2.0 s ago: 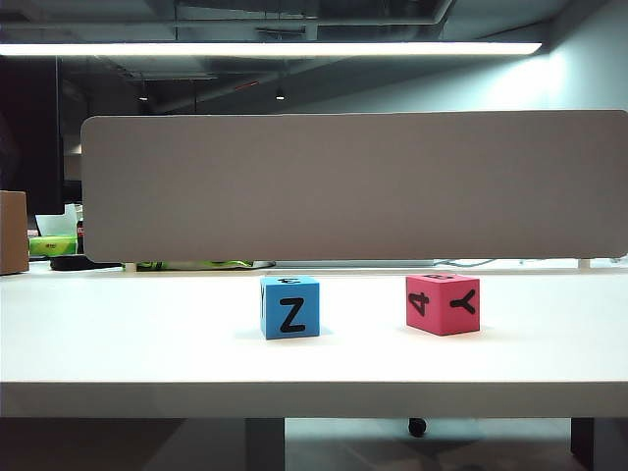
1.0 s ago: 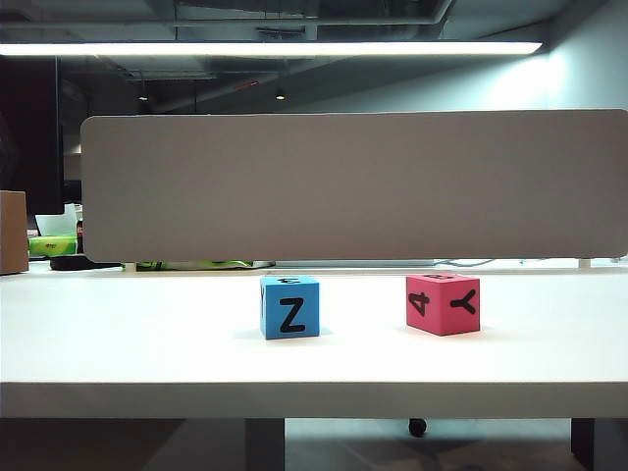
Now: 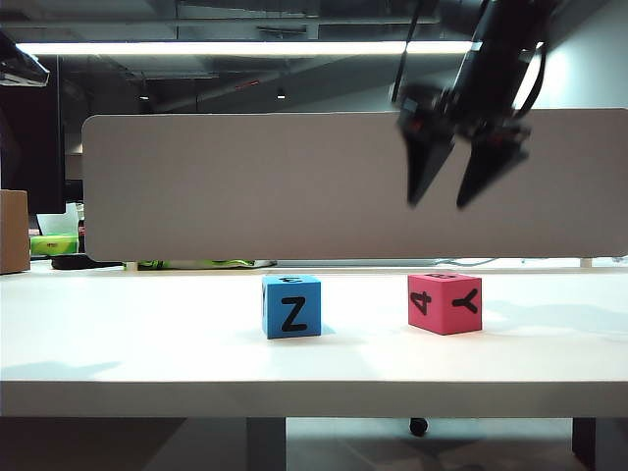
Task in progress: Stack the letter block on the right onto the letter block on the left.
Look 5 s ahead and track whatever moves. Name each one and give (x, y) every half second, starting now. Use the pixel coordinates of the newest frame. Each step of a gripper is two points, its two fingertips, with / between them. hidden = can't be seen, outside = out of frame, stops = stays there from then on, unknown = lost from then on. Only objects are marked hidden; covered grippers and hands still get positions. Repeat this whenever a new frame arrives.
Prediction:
pink letter block: (443, 304) (443, 304) (443, 304) (443, 304) (412, 271) (354, 238) (298, 229) (291, 244) (285, 255) stops
right gripper: (412, 207)/(459, 209) (399, 267)/(452, 265) (408, 294)/(464, 288) (420, 302)/(464, 295) (394, 269)/(432, 263) (333, 240)/(376, 232) (271, 234)/(323, 224) (263, 247)/(320, 239) (251, 250)/(328, 255) (247, 164)/(299, 164) (247, 78)/(263, 67)
left gripper: (49, 72)/(46, 84) (49, 72)/(46, 84) (48, 75)/(45, 88) (47, 76)/(44, 89) (47, 77)/(44, 90) (42, 82)/(39, 94) (35, 88)/(32, 101) (34, 88)/(31, 101) (34, 88)/(31, 101) (33, 57)/(30, 71) (29, 26)/(27, 39)

